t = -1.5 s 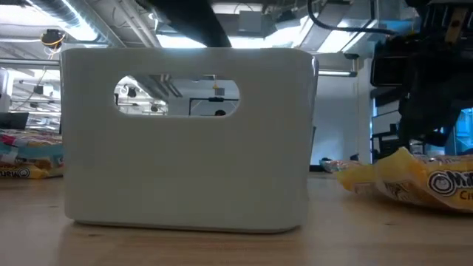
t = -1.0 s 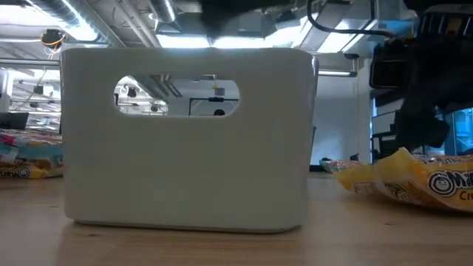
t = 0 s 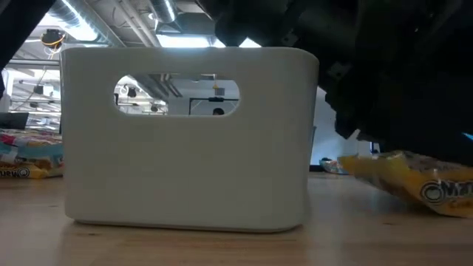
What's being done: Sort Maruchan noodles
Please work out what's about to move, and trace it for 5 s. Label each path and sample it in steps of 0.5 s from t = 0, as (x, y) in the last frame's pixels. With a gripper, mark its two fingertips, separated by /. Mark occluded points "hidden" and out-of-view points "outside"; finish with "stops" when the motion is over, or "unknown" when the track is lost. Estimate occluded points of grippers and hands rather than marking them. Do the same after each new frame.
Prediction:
white plastic bin: (188, 139) (183, 138) (177, 136) (166, 136) (157, 137) stops
green plastic bin: hidden hidden (276, 154) (276, 154) (276, 154) (276, 154) (276, 154) (280, 154) (290, 154) stops
yellow Maruchan noodle packet: (424, 183) (429, 179) (434, 175) (432, 171) (412, 146) (346, 82) (299, 70) (286, 111) (288, 143) (288, 146) (286, 150)
robot's left gripper: outside outside (438, 206)/outside (433, 203)/outside (369, 100)/(384, 81) (245, 55)/(236, 39) (183, 73)/(179, 69) (176, 81)/(171, 72) (176, 81)/(171, 72) (179, 77)/(174, 67) (179, 77)/(175, 66)
robot's right gripper: (425, 136)/(412, 173) (423, 134)/(415, 176) (465, 125)/(449, 183) (430, 151)/(426, 168) (419, 132)/(411, 149) (340, 67)/(333, 78) (269, 60)/(269, 64) (269, 119)/(267, 122) (270, 146)/(267, 147) (273, 134)/(268, 135) (267, 119)/(264, 117)

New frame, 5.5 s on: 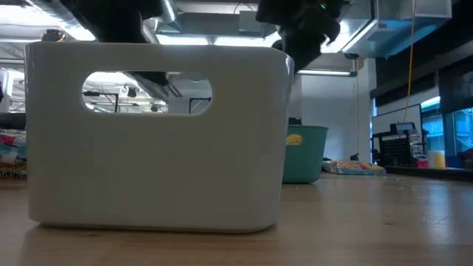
yellow Maruchan noodle packet: (24, 169) (24, 169) (24, 169) (27, 169) (28, 169) (28, 169) (42, 167) hidden hidden hidden hidden
robot's left gripper: (169, 83)/(167, 73) (58, 94)/(52, 72) outside (59, 132)/(59, 134) (6, 99)/outside outside (25, 132)/(13, 142) (108, 126)/(106, 133) (90, 117)/(91, 118) (76, 113)/(63, 114) (56, 133)/(33, 140)
robot's right gripper: (271, 82)/(265, 85) (270, 84)/(263, 87) (263, 76)/(257, 81) (261, 74)/(256, 80) (260, 78)/(256, 84) (260, 88)/(254, 92) (259, 94)/(254, 99) (256, 91)/(250, 96) (252, 97)/(247, 101) (254, 102)/(248, 105) (246, 95)/(242, 99)

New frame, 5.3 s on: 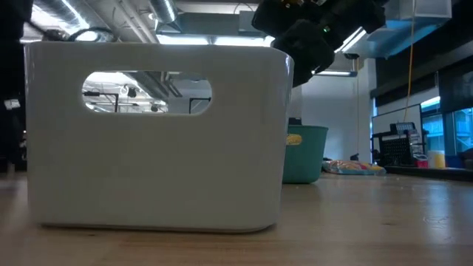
yellow Maruchan noodle packet: hidden hidden hidden hidden (115, 129) (129, 110) (160, 88) (193, 65) (227, 43) (262, 44) (279, 46)
robot's left gripper: (46, 150)/(20, 160) (76, 160)/(64, 172) (85, 174)/(85, 174) (103, 138)/(103, 138) (122, 109)/(122, 109) (136, 88)/(136, 88) (140, 78)/(140, 78) (149, 61)/(149, 60) (165, 25)/(171, 23) (180, 29)/(189, 26) (180, 30)/(189, 27)
robot's right gripper: (243, 94)/(241, 97) (236, 86)/(235, 90) (235, 84)/(234, 89) (231, 76)/(230, 83) (206, 70)/(211, 80) (157, 97)/(171, 99) (141, 106)/(154, 105) (157, 81)/(160, 81) (224, 48)/(226, 49) (272, 57)/(274, 61) (280, 38)/(282, 43)

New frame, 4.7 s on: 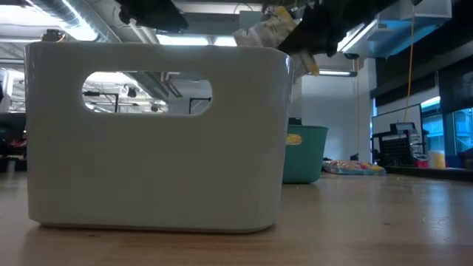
yellow Maruchan noodle packet: (276, 47) (281, 45) (284, 40) (271, 54) (258, 30) (250, 35) (246, 32) (238, 36) (239, 42) (245, 38) (248, 30)
robot's left gripper: (180, 30)/(189, 27) (180, 30)/(189, 27) (184, 24)/(193, 19) (196, 23)/(203, 19) (218, 46)/(215, 33) (229, 49)/(228, 43) (236, 45)/(234, 38) (232, 50)/(232, 48) (232, 57)/(230, 62) (239, 44)/(238, 54) (241, 41)/(240, 51)
robot's right gripper: (277, 48)/(279, 52) (282, 42)/(283, 46) (290, 39)/(289, 45) (275, 55)/(275, 57) (263, 26)/(262, 30) (247, 37)/(249, 41) (244, 24)/(245, 29) (249, 19)/(252, 32) (288, 49)/(292, 68) (277, 42)/(277, 76) (264, 12)/(259, 47)

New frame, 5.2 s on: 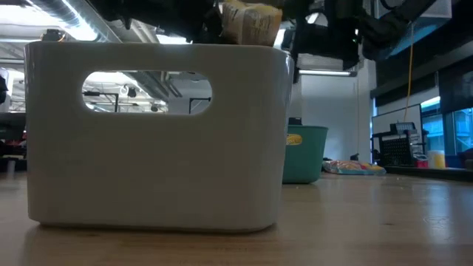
yellow Maruchan noodle packet: (250, 27) (249, 27) (250, 25) (258, 26) (273, 36) (287, 47) (291, 59) (282, 105) (283, 132) (286, 141) (287, 142)
robot's left gripper: (241, 39)/(241, 49) (241, 36)/(241, 46) (238, 35)/(238, 49) (233, 30)/(232, 45) (225, 49)/(224, 62) (205, 65)/(199, 64) (202, 68)/(197, 65) (202, 68)/(197, 65) (202, 68)/(197, 66) (202, 68)/(197, 66) (205, 63)/(201, 60)
robot's right gripper: (258, 4)/(252, 40) (246, 3)/(241, 31) (246, 9)/(243, 23) (260, 3)/(258, 17) outside/(278, 8) (290, 40)/(288, 49) (298, 63)/(294, 68) (300, 108)/(292, 109) (305, 136)/(296, 136) (306, 129)/(293, 129) (317, 94)/(305, 104)

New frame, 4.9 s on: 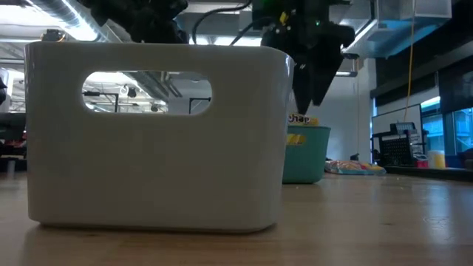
robot's left gripper: (205, 64)/(200, 62) (199, 69)/(194, 61) (140, 61)/(131, 42) outside outside outside outside outside outside outside outside
robot's right gripper: (314, 100)/(302, 109) (325, 88)/(310, 95) (323, 65)/(307, 74) (337, 65)/(324, 76) (322, 77)/(321, 83) (315, 73)/(317, 79) (316, 73)/(318, 80) (304, 56)/(308, 69) (291, 61)/(295, 74) (290, 61)/(291, 74) (292, 63)/(291, 75)

